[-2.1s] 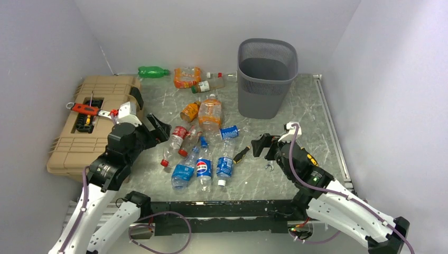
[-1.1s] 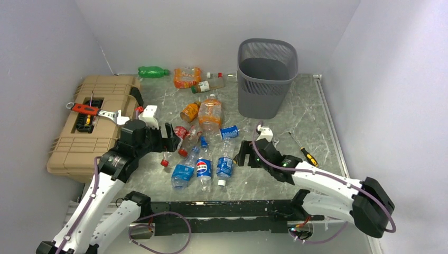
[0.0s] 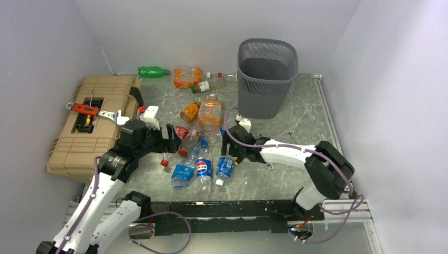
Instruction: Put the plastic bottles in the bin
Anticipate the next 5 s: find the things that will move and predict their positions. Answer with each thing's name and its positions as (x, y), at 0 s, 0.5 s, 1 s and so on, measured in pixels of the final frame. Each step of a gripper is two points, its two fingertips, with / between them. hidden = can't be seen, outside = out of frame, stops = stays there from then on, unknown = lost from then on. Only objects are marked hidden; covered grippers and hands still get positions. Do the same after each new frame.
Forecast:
clear bottle with blue label and white cap: (226, 162) (226, 160) (228, 151) (230, 136) (229, 124) (223, 120) (223, 119) (222, 116) (219, 109) (217, 125) (218, 153)
robot's left gripper: (162, 138)/(181, 140) (162, 138)/(181, 140) (165, 133)/(183, 136) (198, 129)/(201, 137) (199, 122)/(199, 138) (206, 127)/(204, 141) (207, 135)/(207, 147) (212, 144)/(211, 149) (209, 141)/(210, 145) (193, 135)/(195, 143) (193, 144)/(191, 152)
robot's right gripper: (222, 150)/(237, 151) (224, 150)/(232, 151) (229, 138)/(235, 137) (235, 124)/(238, 121) (236, 113)/(238, 110) (228, 110)/(230, 107) (230, 109)/(230, 106) (230, 109)/(231, 106) (226, 108)/(231, 103) (266, 123)/(275, 116) (227, 124)/(247, 123)

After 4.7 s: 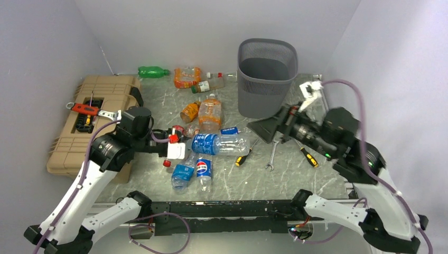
clear bottle with blue label and white cap: (218, 145) (218, 162) (218, 167) (220, 167) (223, 168) (225, 170) (232, 152) (251, 100) (269, 47) (271, 41) (268, 67)
robot's left gripper: (191, 140)/(190, 148) (195, 152)/(192, 159) (191, 148)/(188, 154) (199, 152)/(196, 158) (200, 155)/(197, 161) (203, 156)/(200, 162) (202, 155)/(199, 162) (192, 134)/(196, 159) (169, 124)/(188, 144) (176, 125)/(194, 140) (177, 124)/(195, 138)
robot's right gripper: (248, 123)/(263, 120) (218, 130)/(238, 128) (211, 156)/(228, 152) (206, 180)/(213, 162) (211, 169)/(220, 149) (211, 178)/(217, 157) (212, 176)/(216, 160) (227, 125)/(240, 113) (262, 32)/(283, 33) (264, 27)/(280, 30) (259, 39)/(278, 43)

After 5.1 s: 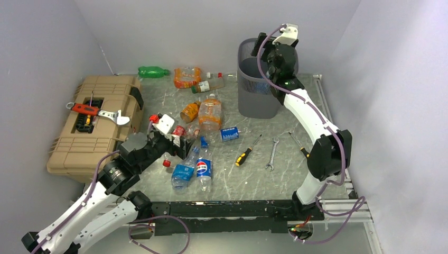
clear bottle with blue label and white cap: (267, 76) (264, 88) stops
large Pepsi bottle with blue cap: (204, 165) (204, 165) (204, 165) (204, 165) (204, 165) (204, 165) (205, 164) (211, 147) (209, 147) (204, 151) (205, 150)
robot's left gripper: (176, 124)/(195, 138) (177, 126)/(195, 138) (191, 126)/(206, 140) (194, 139)/(212, 142) (195, 163)/(215, 166) (197, 170)/(215, 172) (196, 174)/(210, 176) (205, 158)/(215, 162) (203, 150)/(208, 162) stops
robot's right gripper: (257, 40)/(278, 44) (242, 68)/(261, 64) (238, 147)/(253, 145) (247, 148)/(264, 149) (245, 150)/(261, 151) (246, 150)/(261, 151) (245, 152)/(260, 152) (244, 139)/(259, 137) (240, 131)/(249, 121) (224, 127)/(232, 118) (213, 131)/(221, 122)

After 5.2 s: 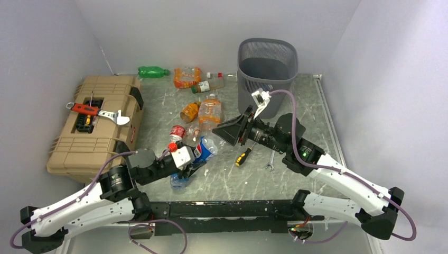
large Pepsi bottle with blue cap: (205, 149) (230, 125) (261, 91) (282, 56) (274, 56) (264, 72) (260, 80) (259, 82) (257, 84) stops
robot's left gripper: (202, 150)/(207, 161) (197, 143)/(208, 166) (189, 138)/(203, 159) (190, 140)/(204, 160) stops
robot's right gripper: (214, 128)/(218, 124) (216, 127)/(220, 124) (290, 69)/(298, 66) (290, 23)/(301, 25) (280, 30)/(288, 33) (266, 56)/(272, 58) (259, 62)/(272, 65) (259, 58)/(265, 60) (255, 54)/(262, 55) (239, 67)/(255, 68) (243, 47)/(263, 49)

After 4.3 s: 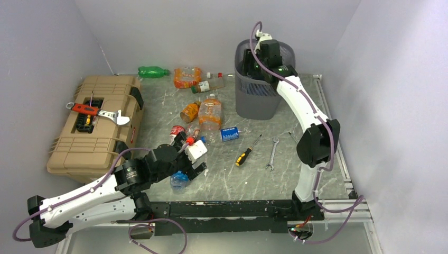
crumpled bottle with light blue label: (184, 171) (184, 171) (184, 171) (184, 171) (184, 171) (185, 171) (187, 171) (191, 172) (197, 174) stops
robot's left gripper: (192, 142)/(205, 162) (192, 142)/(205, 162) (186, 138)/(203, 154) (185, 146)/(206, 153) (170, 169)/(191, 173) (176, 167)/(194, 171) (182, 167)/(195, 170) (194, 159)/(201, 162) (198, 142)/(214, 158) (191, 168)/(204, 184) (194, 166)/(204, 177)
robot's right gripper: (242, 69)/(253, 69) (240, 52)/(259, 53) (245, 85)/(263, 80) (239, 149)/(253, 146) (238, 152)/(252, 149) (239, 155)/(252, 152) (239, 155)/(252, 152) (237, 155)/(251, 152) (236, 151)/(249, 143) (243, 156)/(256, 148) (243, 158)/(256, 150)

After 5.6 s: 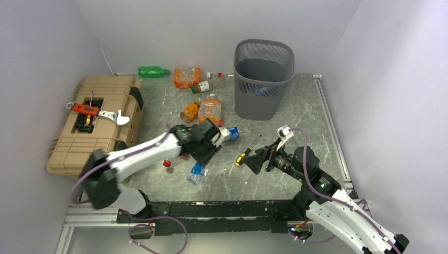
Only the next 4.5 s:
crumpled bottle with light blue label: (199, 166) (199, 167) (202, 169) (202, 171) (207, 169) (222, 149) (250, 99) (274, 59) (270, 79) (268, 86)
robot's left gripper: (203, 158)/(207, 163) (205, 153)/(208, 161) (212, 163)/(213, 171) (211, 163)/(212, 171) (210, 162)/(212, 174) (202, 149)/(209, 171) (197, 141)/(208, 161) (189, 137)/(204, 154) stops
robot's right gripper: (242, 158)/(255, 151) (232, 139)/(239, 130) (205, 144)/(215, 131) (200, 151)/(209, 139) (203, 149)/(204, 147) (231, 120)/(236, 116) (298, 20)/(308, 22) (282, 32)/(289, 33) (275, 59)/(281, 59) (271, 65)/(285, 67)

